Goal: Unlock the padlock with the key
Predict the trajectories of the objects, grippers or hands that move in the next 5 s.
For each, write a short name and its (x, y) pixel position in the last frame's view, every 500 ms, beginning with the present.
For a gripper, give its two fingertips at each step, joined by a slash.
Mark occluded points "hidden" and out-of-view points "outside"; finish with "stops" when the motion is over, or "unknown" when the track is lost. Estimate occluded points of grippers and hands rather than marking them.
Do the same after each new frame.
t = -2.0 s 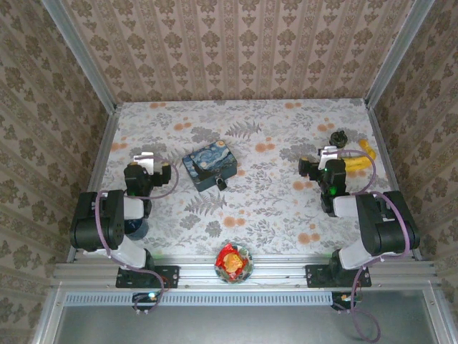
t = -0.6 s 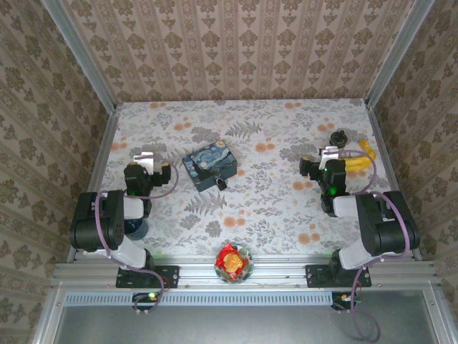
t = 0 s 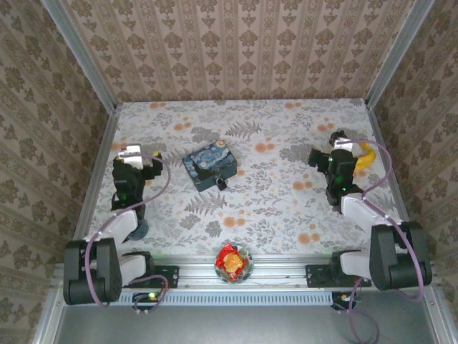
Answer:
robot's left gripper: (128, 154)/(154, 152) (142, 159)/(169, 157) (167, 163)/(192, 165) (166, 164)/(191, 165) (167, 162)/(193, 164) (169, 162)/(194, 164) (169, 162)/(194, 164) (169, 162)/(194, 164) (169, 162)/(194, 164) (163, 155)/(188, 153) (184, 148)/(205, 148)
robot's right gripper: (318, 150)/(344, 156) (334, 164)/(358, 177) (335, 178)/(359, 194) (334, 186)/(354, 200) (334, 204)/(344, 213) (331, 204)/(338, 211) (331, 205)/(338, 211) (332, 206)/(338, 212) (333, 208)/(333, 208) (323, 193)/(324, 194) (285, 169)/(285, 169)

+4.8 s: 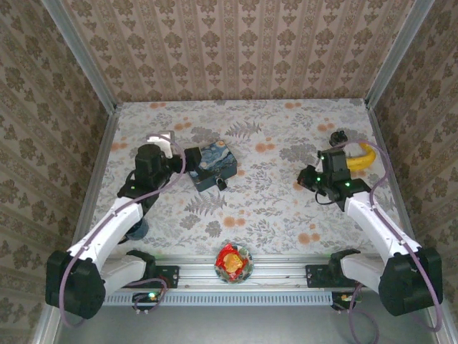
small key: hidden (263, 161) (245, 161) (242, 160) (241, 160) (238, 160) (235, 161) (236, 163) (238, 166) (238, 170) (239, 172)
robot's left gripper: (173, 149)/(197, 148) (207, 150)/(224, 151) (230, 151)/(240, 154) (236, 156)/(240, 157) (237, 157)/(239, 157) (239, 157)/(239, 157) (230, 154)/(230, 154) (233, 158)/(233, 158) (235, 163)/(235, 163) (235, 166)/(235, 166) (235, 171)/(235, 171)
robot's right gripper: (300, 177)/(301, 177) (266, 163)/(267, 163) (250, 162)/(250, 162) (244, 162)/(244, 162) (244, 162)/(244, 162) (244, 162)/(245, 162) (260, 157)/(268, 157) (266, 163)/(278, 160) (254, 173)/(264, 166) (250, 175)/(258, 168) (245, 178)/(250, 170)

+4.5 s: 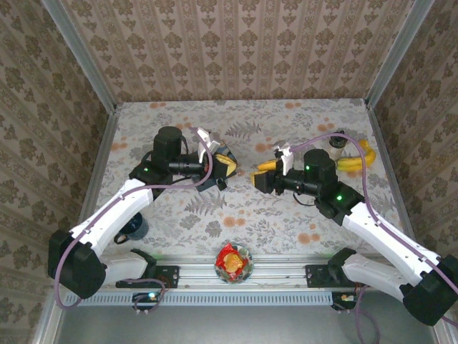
small key: (238, 170) (239, 172) (240, 173) (239, 173) (240, 172) (245, 171) (250, 172) (260, 181) (271, 176) (272, 175) (273, 173)
robot's left gripper: (235, 166)/(235, 166) (235, 170)/(235, 171) (236, 171)/(236, 172) (237, 170)/(237, 170) (237, 169)/(237, 169) (235, 164)/(236, 168) (212, 144)/(229, 153) (213, 173)/(237, 176) (208, 173)/(230, 169) (208, 182)/(229, 179) (205, 186)/(223, 181)
robot's right gripper: (250, 175)/(258, 168) (245, 178)/(251, 170) (240, 178)/(244, 171) (238, 176)/(240, 172) (238, 175)/(240, 172) (240, 173)/(240, 173) (254, 174)/(254, 174) (261, 184)/(261, 184) (273, 180)/(274, 180) (275, 180)/(276, 180) (276, 176)/(277, 176)

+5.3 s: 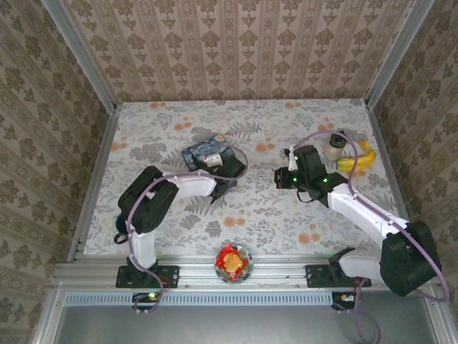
blue Starry Night box: (209, 158) (209, 155) (210, 153) (211, 152) (214, 156) (218, 158) (221, 158) stops
small key: (273, 172) (273, 172) (272, 171) (271, 176) (266, 185) (257, 191) (253, 192) (250, 190) (247, 188) (245, 186) (245, 185)
robot's left gripper: (209, 181)/(226, 175) (210, 178)/(223, 174) (213, 172)/(219, 170) (214, 173)/(221, 171) (224, 179)/(230, 176) (231, 181)/(237, 178) (235, 182)/(240, 178) (237, 181)/(242, 177) stops
robot's right gripper: (276, 175)/(277, 175) (276, 173)/(276, 173) (274, 173)/(275, 173) (274, 179)/(274, 179) (267, 190)/(267, 190) (257, 195)/(257, 195) (255, 196)/(256, 196) (251, 195)/(251, 195) (248, 192)/(249, 192) (247, 189)/(247, 189) (247, 188)/(248, 188)

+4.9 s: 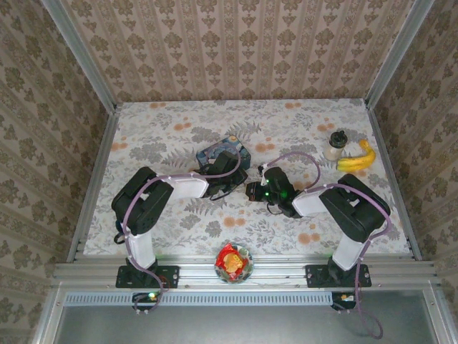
robot's right gripper: (247, 188)/(248, 188) (246, 187)/(246, 187) (249, 188)/(249, 188) (256, 192)/(256, 193) (251, 191)/(252, 191) stops

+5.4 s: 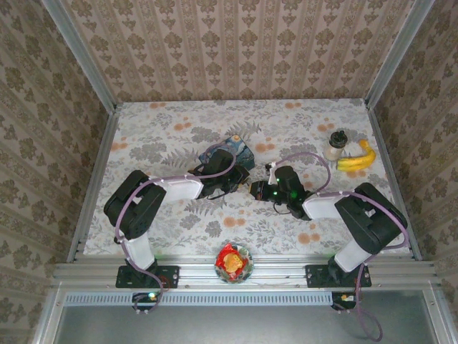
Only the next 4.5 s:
small key: (248, 185) (247, 183) (246, 181) (245, 179) (244, 177) (245, 177) (247, 177) (246, 176) stops
robot's right gripper: (250, 188)/(250, 188) (249, 186)/(249, 186) (250, 183)/(250, 183) (248, 179)/(248, 179) (245, 176)/(248, 177) (248, 179)/(254, 180) (251, 179)/(256, 180) (250, 178)/(254, 179) (249, 176)/(251, 177) (249, 176)/(249, 176)

